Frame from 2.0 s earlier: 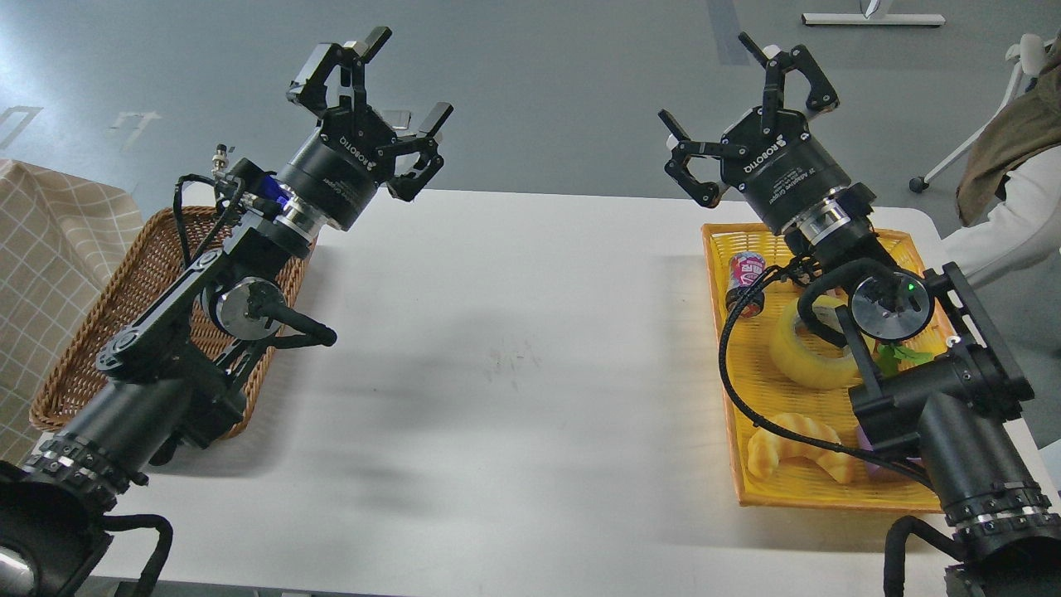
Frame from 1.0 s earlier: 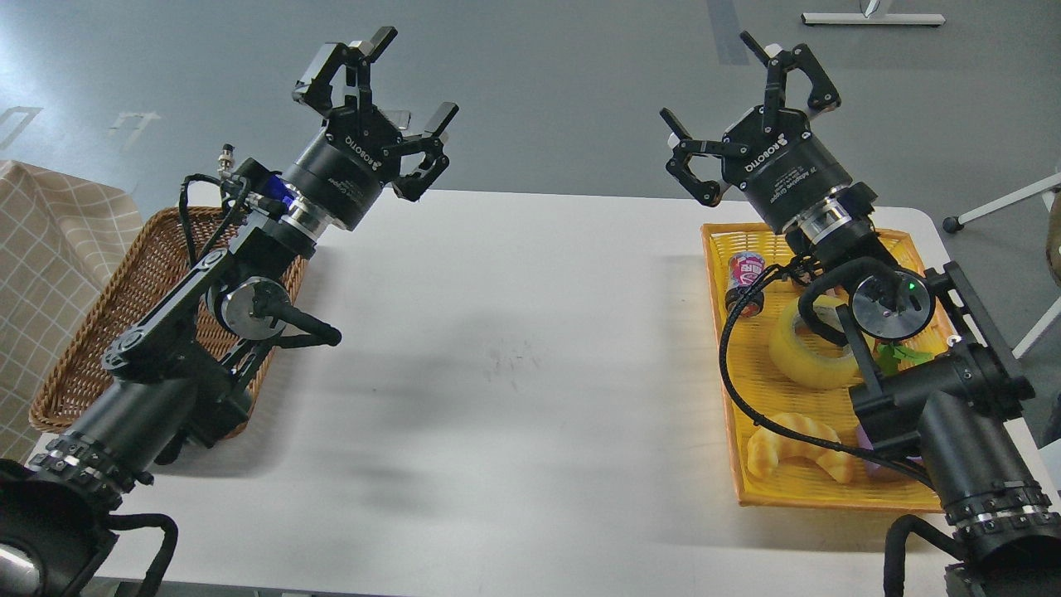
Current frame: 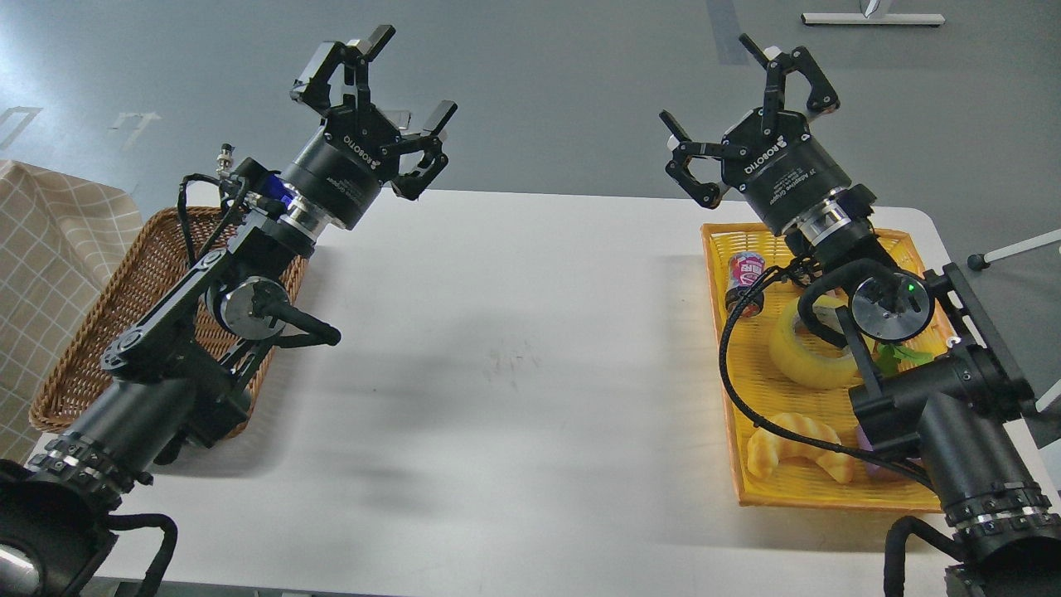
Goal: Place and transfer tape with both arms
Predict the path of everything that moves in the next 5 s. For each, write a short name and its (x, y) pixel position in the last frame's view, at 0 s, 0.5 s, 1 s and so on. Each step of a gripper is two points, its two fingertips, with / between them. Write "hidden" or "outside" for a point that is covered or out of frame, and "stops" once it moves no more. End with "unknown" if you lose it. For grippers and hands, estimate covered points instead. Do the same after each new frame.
robot's right gripper: (744, 37)/(670, 106) (745, 36)/(671, 105) (744, 37)/(670, 105) (743, 34)/(668, 103) (743, 29)/(668, 99) (751, 21)/(675, 94) (756, 38)/(690, 116) (756, 73)/(720, 156) (719, 155)/(735, 213) (754, 208)/(797, 240) (802, 204)/(854, 230)

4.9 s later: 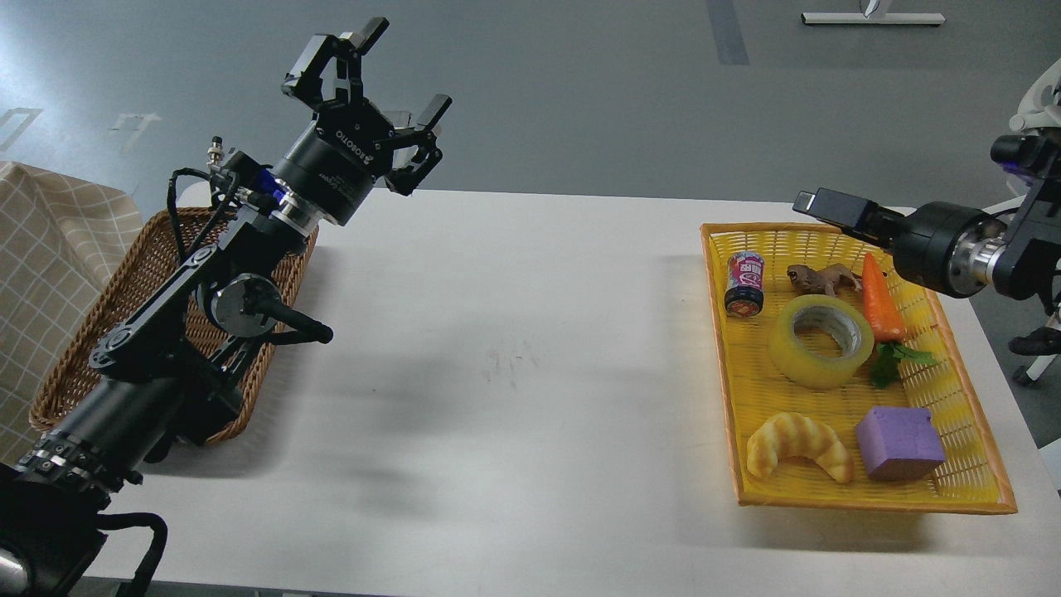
yellow tape roll: (821, 342) (821, 342) (821, 342) (821, 342) (821, 342) (821, 342) (821, 342) (818, 342) (810, 318) (803, 290) (726, 249)
robot's right gripper: (797, 202)/(848, 229) (853, 206)/(911, 231) (879, 256)/(949, 265) (844, 298)/(913, 295) (823, 310)/(888, 305) (816, 325)/(873, 320) (824, 327)/(870, 324) (844, 329)/(844, 329) (831, 312)/(831, 312) (842, 277)/(842, 277) (771, 219)/(771, 219)

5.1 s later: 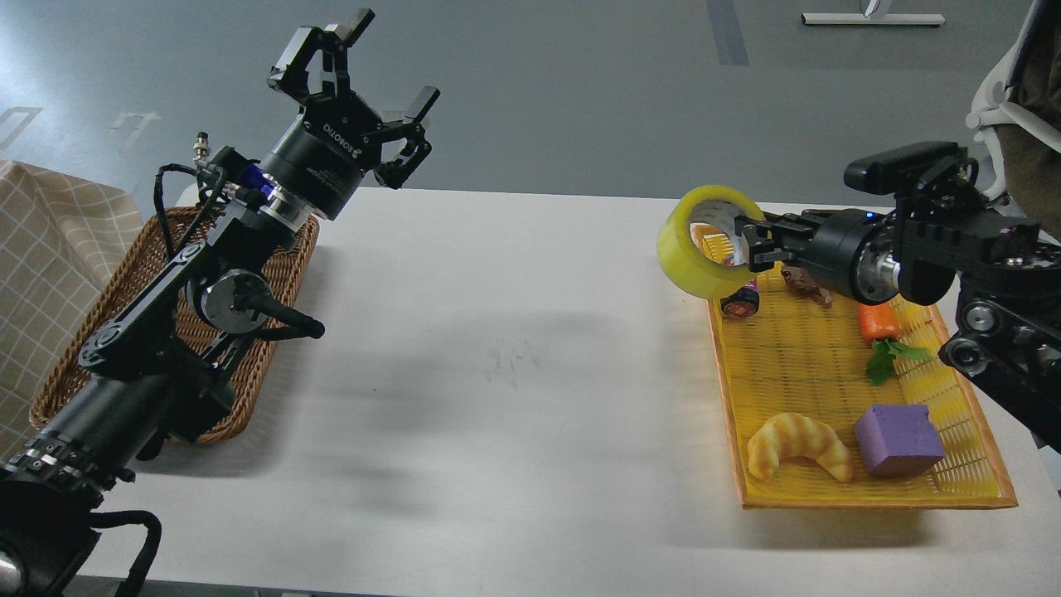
yellow tape roll: (711, 242) (619, 278) (557, 310) (523, 340) (540, 345) (542, 353) stops
robot's right gripper: (747, 224)/(747, 224) (642, 264)/(642, 264) (584, 294)/(584, 294) (547, 322)/(547, 322) (564, 326)/(564, 326) (565, 335)/(565, 335) (540, 348)/(595, 322) (550, 334)/(606, 308) (607, 269)/(665, 257) (686, 145)/(718, 188) outside/(803, 67)

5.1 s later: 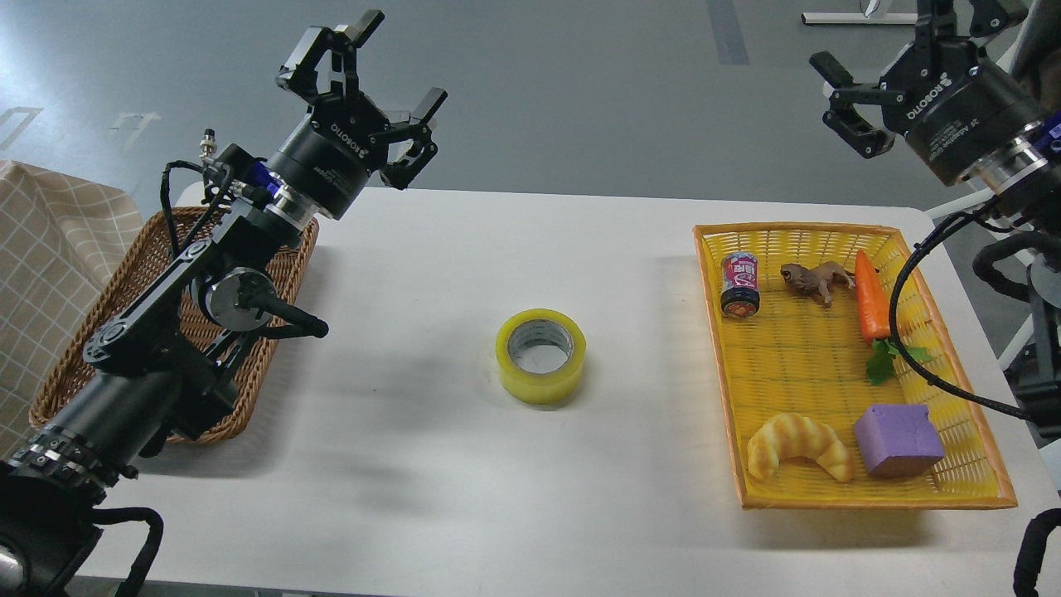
robot's left gripper: (375, 15)/(435, 87) (373, 5)/(435, 78) (379, 3)/(440, 76) (441, 58)/(469, 128) (514, 166)/(484, 190) (530, 251)/(482, 225) (535, 291)/(482, 258) (552, 305)/(497, 273) (554, 326)/(500, 296) (535, 339)/(486, 313) (526, 339)/(526, 339)
robot's right gripper: outside/(821, 47) outside/(833, 21) (919, 12)/(816, 72) (931, 37)/(830, 96) (960, 80)/(862, 136) (977, 100)/(879, 152) (977, 105)/(879, 157) (978, 111)/(881, 162) (976, 118)/(880, 169) (974, 124)/(879, 174) (973, 127)/(877, 177)

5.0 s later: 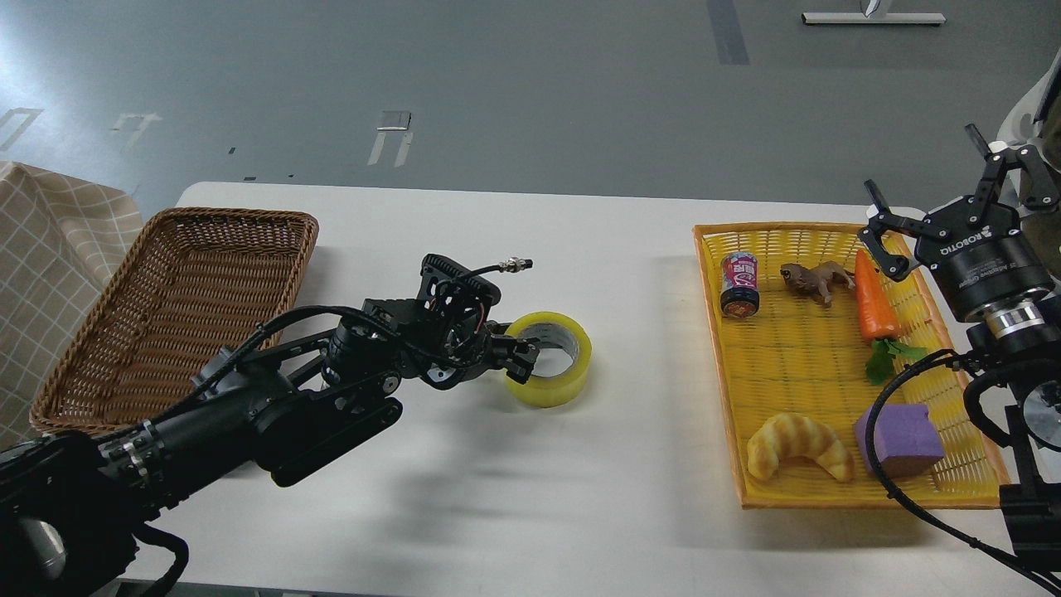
yellow tape roll: (547, 358) (495, 301) (427, 215) (315, 208) (227, 260) (189, 298) (192, 312) (196, 326) stops
robot's left gripper: (526, 339)/(526, 339) (511, 320)/(511, 320) (419, 187)/(419, 187) (244, 185)/(244, 185) (167, 226)/(167, 226) (151, 287)/(151, 287) (160, 306)/(160, 306) (197, 307)/(141, 297) (217, 8)/(167, 29) outside outside/(478, 54)
robot's right gripper: (973, 127)/(877, 177) (971, 126)/(875, 176) (966, 120)/(870, 170) (960, 117)/(864, 166) (938, 123)/(845, 170) (931, 127)/(839, 175) (932, 129)/(840, 176) (934, 130)/(842, 178) (936, 121)/(843, 170) (997, 21)/(889, 85) outside/(800, 52)

